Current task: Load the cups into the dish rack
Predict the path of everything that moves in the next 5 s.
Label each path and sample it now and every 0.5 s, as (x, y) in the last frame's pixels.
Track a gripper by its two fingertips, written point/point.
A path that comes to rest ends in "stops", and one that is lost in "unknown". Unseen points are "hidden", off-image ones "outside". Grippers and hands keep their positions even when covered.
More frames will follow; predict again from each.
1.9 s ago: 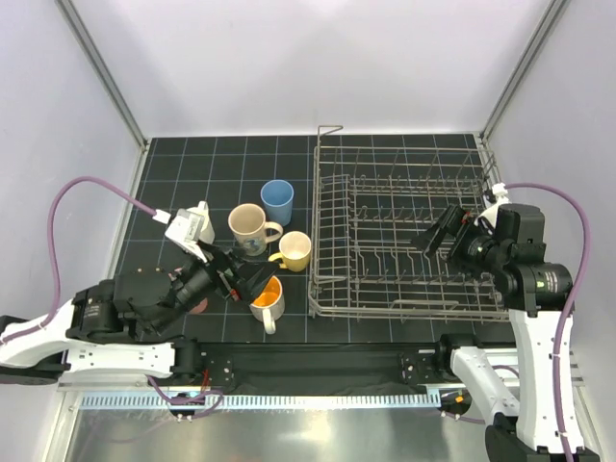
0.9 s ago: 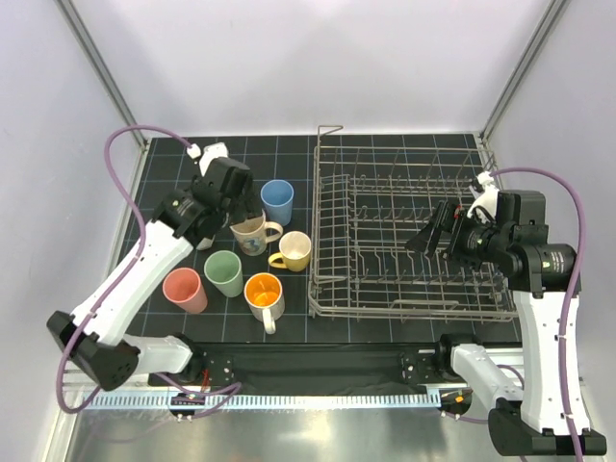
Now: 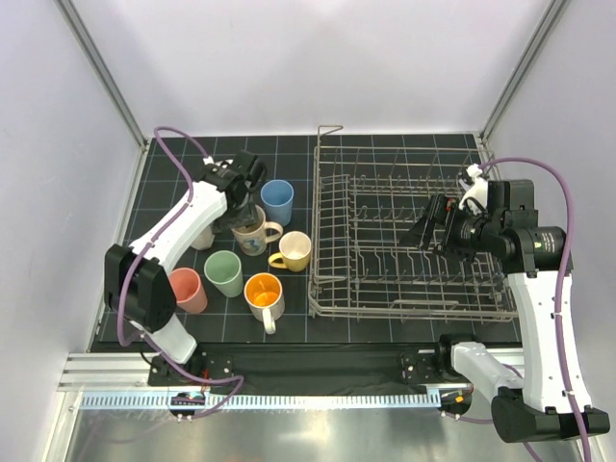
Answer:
cream floral mug: (252, 230) (253, 230) (255, 229) (256, 213) (258, 197) (278, 192) (283, 183) (281, 182) (336, 182) (368, 185) (374, 172)
robot's left gripper: (221, 232)/(243, 226) (228, 230)/(236, 228) (233, 227)/(234, 227) (215, 207)/(216, 207) (232, 197)/(233, 197) (252, 180)/(253, 180) (257, 172)/(257, 173) (253, 170)/(255, 171) (206, 199)/(227, 198) (189, 219)/(214, 213) (224, 217)/(247, 215)
robot's right gripper: (403, 240)/(433, 250) (404, 237)/(434, 248) (404, 237)/(435, 248) (404, 226)/(434, 238) (335, 214)/(353, 225) (302, 198)/(306, 217) (287, 194)/(287, 215) (281, 202)/(281, 206) (314, 189)/(317, 191) (353, 187)/(356, 188) (361, 177)/(365, 178)

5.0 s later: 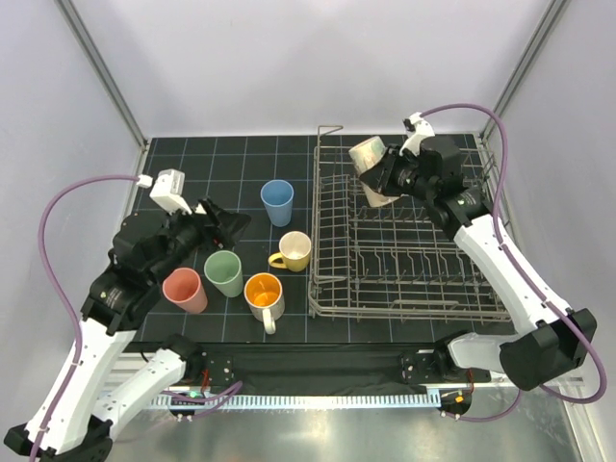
cream floral mug: (374, 171) (369, 150) (382, 150) (382, 159) (385, 168) (387, 178) stops
robot's left gripper: (224, 217)/(247, 216) (218, 222)/(240, 223) (218, 225)/(240, 226) (216, 231)/(237, 233) (215, 232)/(237, 234) (214, 233)/(235, 232) (221, 233)/(243, 227) (221, 231)/(245, 221) (203, 226)/(228, 212) (175, 229)/(198, 211) (169, 220)/(192, 207)
robot's right gripper: (362, 176)/(365, 176) (353, 163)/(356, 162) (371, 155)/(374, 155) (371, 166)/(374, 166) (377, 175)/(379, 175) (378, 192)/(384, 192) (384, 186)/(403, 190) (396, 202)/(423, 209) (375, 244)/(411, 244) (372, 256)/(405, 251) (365, 263)/(395, 253)

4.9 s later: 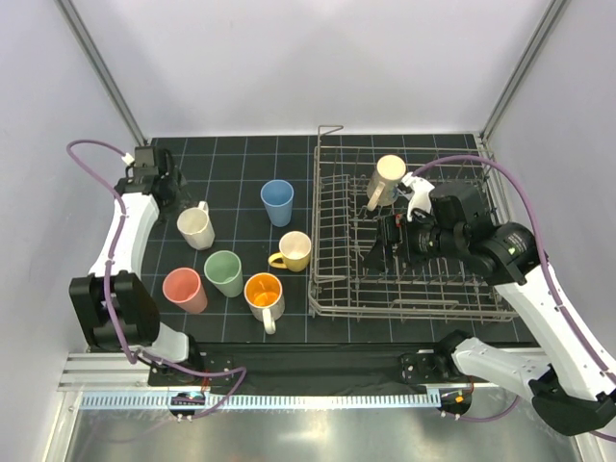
white faceted mug: (196, 226) (196, 226) (198, 226) (201, 221) (236, 216) (241, 224) (234, 216) (238, 216) (240, 218) (239, 221) (234, 219)
robot's left gripper: (167, 219)/(191, 206) (175, 234)/(195, 224) (183, 236)/(191, 232) (186, 230)/(186, 230) (221, 211)/(221, 211) (210, 228)/(210, 228) (212, 209)/(212, 209) (216, 203)/(216, 203) (219, 207)/(219, 207) (217, 211)/(217, 211) (210, 210)/(210, 210)
robot's right gripper: (365, 263)/(395, 252) (363, 264)/(393, 253) (358, 259)/(388, 249) (355, 255)/(385, 246) (336, 247)/(361, 243) (308, 219)/(327, 229) (266, 211)/(284, 239) (245, 213)/(262, 246) (238, 221)/(247, 244) (245, 226)/(252, 248) (242, 231)/(243, 236)

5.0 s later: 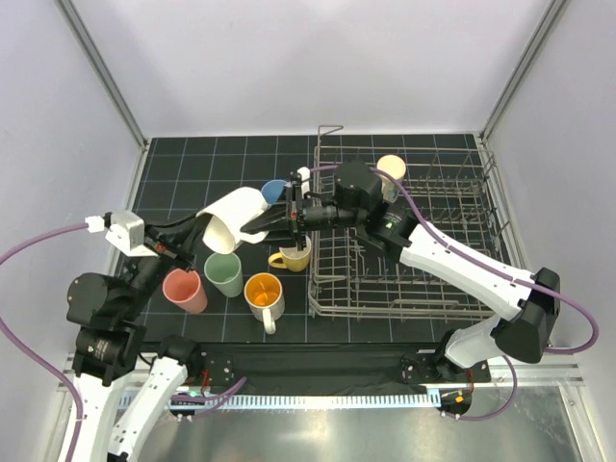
white faceted mug: (234, 219) (227, 209) (287, 176) (331, 177) (348, 180) (341, 184) (341, 182) (342, 182) (341, 183) (337, 188) (334, 191)
robot's left gripper: (210, 210)/(210, 210) (187, 203)/(206, 211) (139, 223)/(169, 225) (172, 220)/(204, 218) (193, 223)/(226, 220) (211, 232)/(242, 223) (204, 240)/(235, 229) (199, 245)/(230, 231) (200, 245)/(232, 231) (201, 247)/(232, 232) (202, 251)/(232, 234)
robot's right gripper: (242, 231)/(243, 236) (237, 226)/(238, 230) (301, 184)/(303, 187) (347, 190)/(352, 190) (356, 206)/(361, 205) (347, 206)/(351, 204) (347, 206)/(351, 205) (344, 199)/(348, 198) (344, 204)/(348, 204) (337, 210)/(341, 210) (338, 208)/(342, 208)

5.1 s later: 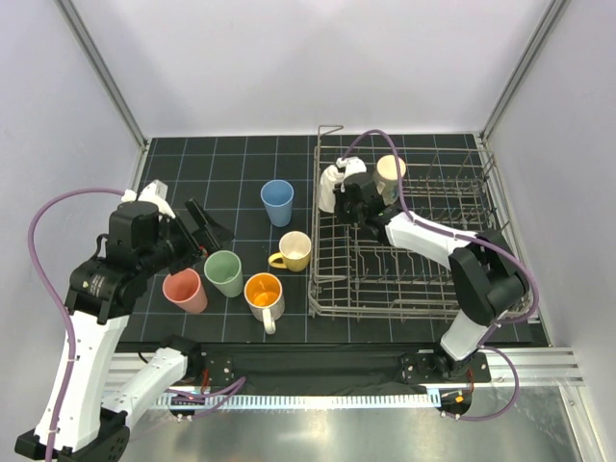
light green cup: (224, 273) (224, 273) (224, 273) (224, 273) (224, 273) (224, 273) (225, 273) (227, 273) (230, 261) (238, 202) (244, 170)
robot's left gripper: (202, 252)/(232, 235) (199, 252)/(230, 235) (200, 251)/(231, 236) (194, 260)/(227, 244) (197, 264)/(226, 252) (200, 258)/(222, 255) (206, 262)/(223, 261) (211, 264)/(219, 263) (211, 260)/(211, 260) (218, 207)/(218, 207) (229, 173)/(229, 173)
robot's right gripper: (338, 209)/(342, 208) (338, 210)/(346, 208) (337, 210)/(354, 207) (351, 202)/(374, 199) (363, 222)/(400, 219) (366, 225)/(402, 220) (367, 226)/(404, 221) (366, 227)/(403, 222) (363, 228)/(398, 222) (335, 212)/(365, 205) (297, 167)/(313, 179)

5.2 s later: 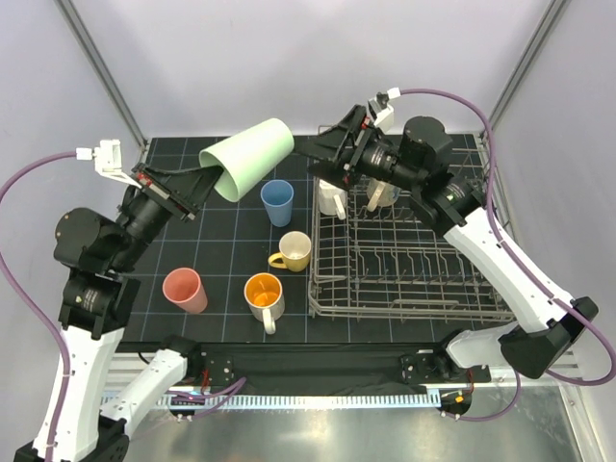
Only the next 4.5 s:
light green cup: (246, 159) (241, 142) (235, 135) (237, 142) (250, 152) (320, 168) (352, 207) (348, 222) (339, 226) (334, 226)
robot's left gripper: (221, 165)/(221, 165) (215, 146)/(215, 146) (207, 144)/(207, 144) (214, 148)/(214, 148) (205, 160)/(213, 160) (168, 231)/(200, 215) (177, 249)/(212, 232) (170, 258)/(204, 237) stops
robot's right gripper: (295, 148)/(307, 168) (284, 111)/(286, 143) (286, 118)/(288, 147) (256, 115)/(257, 144) (253, 121)/(253, 140) (333, 147)/(345, 155) (355, 194)/(378, 194) (345, 208)/(367, 204) (333, 208)/(354, 204) (328, 212)/(349, 207)

